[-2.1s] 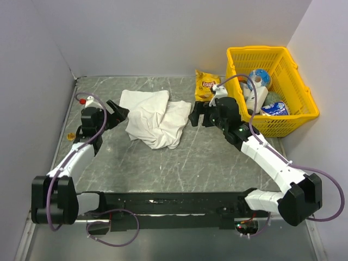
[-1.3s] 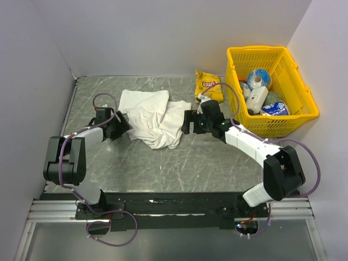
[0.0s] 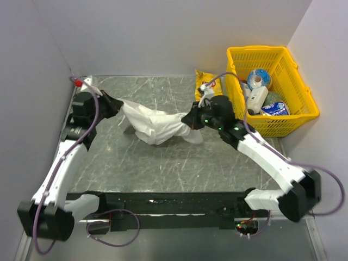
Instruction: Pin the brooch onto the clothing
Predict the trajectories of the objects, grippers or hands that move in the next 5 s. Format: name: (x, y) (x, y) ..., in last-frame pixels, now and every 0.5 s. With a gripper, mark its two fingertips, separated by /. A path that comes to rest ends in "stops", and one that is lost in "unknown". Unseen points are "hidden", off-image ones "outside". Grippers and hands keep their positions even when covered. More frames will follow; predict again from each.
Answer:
white T-shirt: (157, 123) (148, 132) (154, 136) (154, 137) (154, 137) (153, 136) (152, 134) (152, 130) stops
robot's left gripper: (121, 102)/(121, 102) (107, 91)/(107, 91) (123, 101)/(123, 101) (118, 105)/(132, 98) (165, 140)/(180, 143) (174, 161)/(184, 166) (173, 162)/(173, 162) (154, 119)/(154, 119) (153, 116)/(153, 116) (159, 118)/(159, 118) (150, 113)/(158, 114)
robot's right gripper: (182, 119)/(182, 119) (190, 119)/(190, 119) (181, 116)/(185, 115) (176, 111)/(191, 107) (195, 124)/(211, 125) (201, 125)/(217, 128) (202, 127)/(218, 129) (188, 136)/(204, 134) (171, 136)/(184, 131) (157, 138)/(166, 130) (158, 132)/(158, 132)

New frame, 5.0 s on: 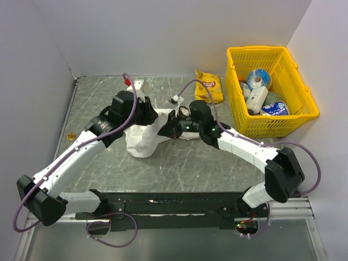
white T-shirt: (154, 128) (163, 122) (169, 128) (166, 128) (167, 128) (163, 114) (159, 112) (157, 119) (155, 107) (151, 70) (150, 101)
robot's left gripper: (153, 114)/(157, 114) (129, 116)/(144, 112) (137, 147)/(149, 142) (152, 160)/(161, 156) (162, 155)/(162, 155) (132, 76)/(132, 76) (108, 59)/(108, 59) (113, 54)/(113, 54) (109, 41)/(109, 41) (94, 22)/(94, 22) (112, 108)/(112, 108)
robot's right gripper: (158, 132)/(158, 132) (191, 103)/(191, 103) (193, 108)/(193, 108) (192, 109)/(192, 109) (193, 110)/(193, 110) (203, 94)/(203, 94) (222, 92)/(222, 92) (209, 83)/(209, 83) (185, 53)/(185, 53) (191, 30)/(191, 30) (188, 112)/(188, 112)

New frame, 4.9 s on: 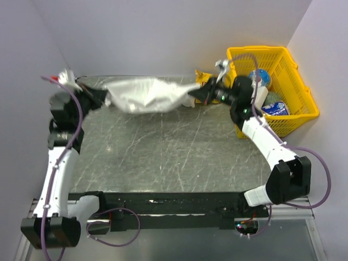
white T-shirt: (150, 96) (151, 118) (153, 134) (153, 140) stops
robot's left gripper: (107, 90)/(107, 90) (116, 135)/(116, 135) (116, 159)/(116, 159) (102, 174)/(118, 163) (105, 144)/(120, 133) (123, 103)/(123, 103) (133, 96)/(133, 96) (127, 102)/(127, 102) (120, 98)/(120, 98) (128, 99)/(128, 99) (128, 119)/(128, 119)
robot's right gripper: (188, 92)/(188, 92) (187, 149)/(187, 149) (194, 176)/(194, 176) (195, 185)/(203, 185) (189, 154)/(203, 153) (173, 122)/(187, 121) (173, 110)/(187, 111) (182, 101)/(196, 103) (183, 105)/(197, 106) (181, 101)/(195, 101) (180, 108)/(193, 107)

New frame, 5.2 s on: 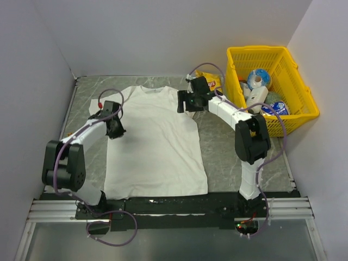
robot's left gripper: (121, 136)/(121, 136) (113, 149)/(113, 149) (108, 146)/(108, 146) (106, 147)/(106, 147) (109, 139)/(109, 139) (111, 138)/(111, 138) (113, 141)/(113, 141) (114, 141)/(114, 141) (116, 141)/(116, 141) (118, 143)/(118, 143) (118, 142)/(118, 142)
robot's right gripper: (178, 111)/(191, 110) (179, 114)/(192, 112) (179, 114)/(193, 113) (180, 102)/(193, 102) (182, 103)/(191, 104) (188, 106)/(188, 106) (192, 102)/(202, 103) (194, 109)/(204, 111) (197, 110)/(199, 110) (201, 109)/(201, 109) (210, 126)/(210, 126)

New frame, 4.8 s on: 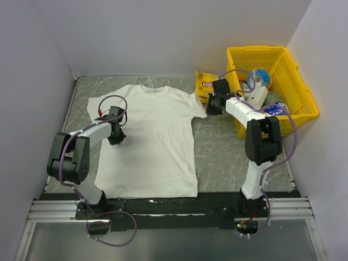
robot's left gripper: (118, 143)/(118, 143) (119, 142)/(119, 142) (140, 109)/(140, 109) (175, 99)/(175, 99) (177, 102)/(177, 102) (171, 97)/(171, 97) (172, 95)/(173, 95) (140, 71)/(154, 66) (90, 115)/(106, 104) (72, 129)/(86, 116) (68, 145)/(80, 132)
robot's right gripper: (208, 114)/(208, 114) (205, 128)/(217, 131) (198, 119)/(212, 122) (198, 111)/(214, 114) (202, 114)/(218, 116) (205, 113)/(221, 115) (203, 114)/(219, 116) (198, 113)/(214, 114) (181, 123)/(196, 121) (177, 124)/(192, 122) (174, 126)/(189, 124)

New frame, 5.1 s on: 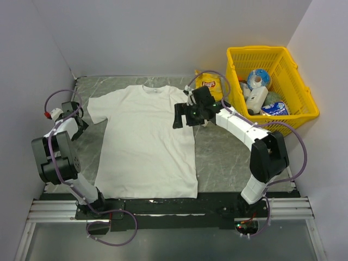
small gold brooch: hidden hidden hidden (71, 136) (72, 137) (74, 137) (81, 139) (84, 139) (85, 137) (96, 130) (120, 116)
robot's left gripper: (68, 145)/(80, 132) (69, 143)/(76, 135) (67, 142)/(75, 133) (66, 139)/(72, 132) (67, 139)/(73, 132) (70, 138)/(73, 134) (76, 140)/(85, 130) (80, 140)/(89, 133) (82, 139)/(87, 134) (92, 133)/(98, 128) (116, 114)/(122, 110)
robot's right gripper: (174, 127)/(188, 125) (172, 125)/(187, 123) (171, 124)/(186, 122) (171, 125)/(185, 123) (171, 125)/(185, 123) (171, 125)/(185, 122) (171, 124)/(185, 122) (170, 125)/(185, 122) (167, 127)/(182, 124) (163, 125)/(179, 122) (166, 126)/(181, 122)

